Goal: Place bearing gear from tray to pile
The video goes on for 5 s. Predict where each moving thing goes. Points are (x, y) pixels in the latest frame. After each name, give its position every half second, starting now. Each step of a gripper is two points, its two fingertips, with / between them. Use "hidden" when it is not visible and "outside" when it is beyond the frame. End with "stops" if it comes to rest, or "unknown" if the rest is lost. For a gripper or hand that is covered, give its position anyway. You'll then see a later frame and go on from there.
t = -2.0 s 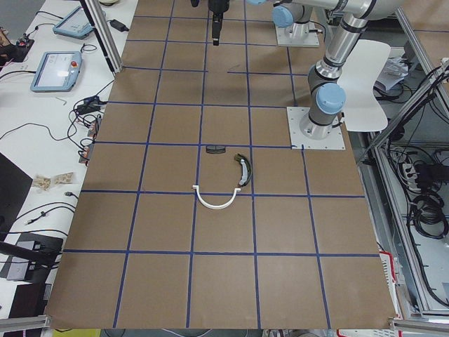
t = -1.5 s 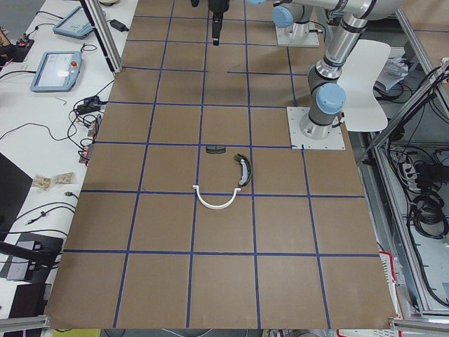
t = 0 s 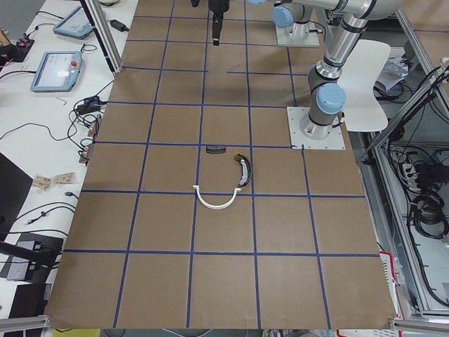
small black bearing gear: hidden hidden hidden hidden (214, 69) (218, 76) (217, 81) stops
robot's left gripper: (216, 46)/(218, 32) (216, 45)/(218, 32) (216, 45)/(218, 32) (216, 46)/(218, 32) (216, 45)/(218, 32) (216, 46)/(218, 32) (216, 47)/(218, 33) (216, 52)/(217, 38) (215, 64)/(213, 51) (219, 79)/(217, 67) (224, 89)/(222, 77)
robot's right gripper: outside outside (197, 13)/(198, 11) (204, 47)/(206, 45) (215, 72)/(217, 70) (219, 79)/(221, 77) (206, 71)/(212, 64) (195, 34)/(201, 26) (200, 4)/outside outside outside

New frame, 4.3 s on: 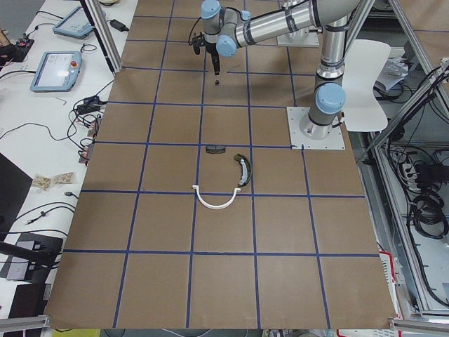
small black bearing gear: (217, 82) (217, 82) (217, 82) (217, 82) (213, 86) (207, 91) (201, 96) (206, 135) (209, 159) (212, 161) (214, 163)
robot's left gripper: (217, 74)/(215, 61) (224, 88)/(222, 76) (221, 88)/(219, 76) (218, 88)/(217, 77) (217, 84)/(217, 81) (208, 82)/(208, 79) (201, 106)/(202, 102) (205, 148)/(206, 144) (211, 161)/(212, 157) (211, 164)/(213, 155) (208, 161)/(211, 144)

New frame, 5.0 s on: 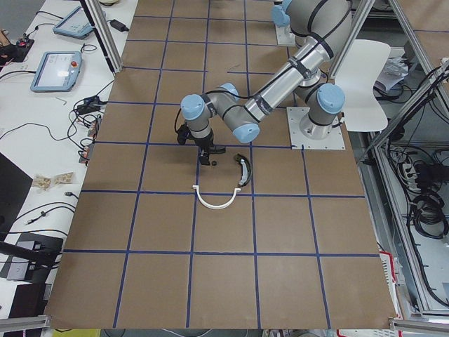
small black bearing gear: hidden hidden (200, 18) (206, 37) (212, 57) (217, 71) (218, 74) (219, 78) stops
robot's left gripper: (208, 160)/(211, 143) (202, 128)/(205, 112) (199, 90)/(201, 74) (203, 57)/(207, 43) (205, 53)/(209, 39) (205, 53)/(209, 39) (204, 53)/(208, 40) (204, 54)/(208, 40) (208, 64)/(211, 52) (222, 79)/(221, 68) (225, 84)/(224, 73)
robot's right gripper: outside outside (199, 22)/(197, 20) (203, 47)/(201, 45) (211, 64)/(209, 62) (219, 74)/(217, 72) (221, 77)/(217, 73) (208, 60)/(204, 52) (203, 31)/(202, 23) (210, 5)/outside outside

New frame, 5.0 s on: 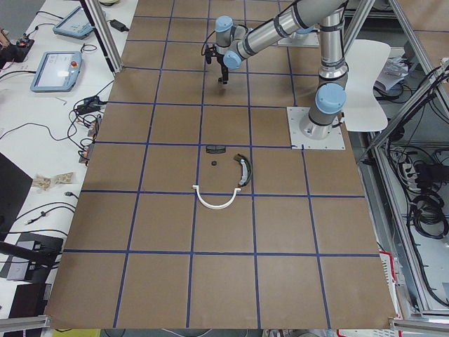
small black bearing gear: (220, 79) (220, 79) (219, 80) (215, 88) (211, 96) (210, 110) (213, 133) (215, 156) (217, 171) stops
robot's left gripper: (225, 84)/(224, 73) (224, 83)/(223, 76) (221, 82)/(220, 76) (219, 81)/(219, 78) (214, 89)/(214, 86) (209, 122)/(209, 119) (216, 160)/(217, 156) (217, 168)/(217, 163) (214, 170)/(215, 161) (207, 149)/(209, 132) (201, 93)/(201, 78)

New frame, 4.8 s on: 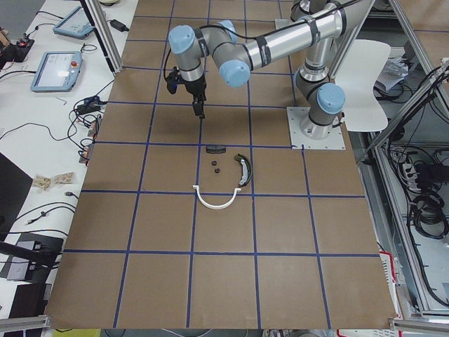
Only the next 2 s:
robot's left gripper: (203, 121)/(204, 105) (203, 65)/(202, 51) (209, 47)/(210, 34) (214, 50)/(216, 37) (217, 53)/(218, 39)

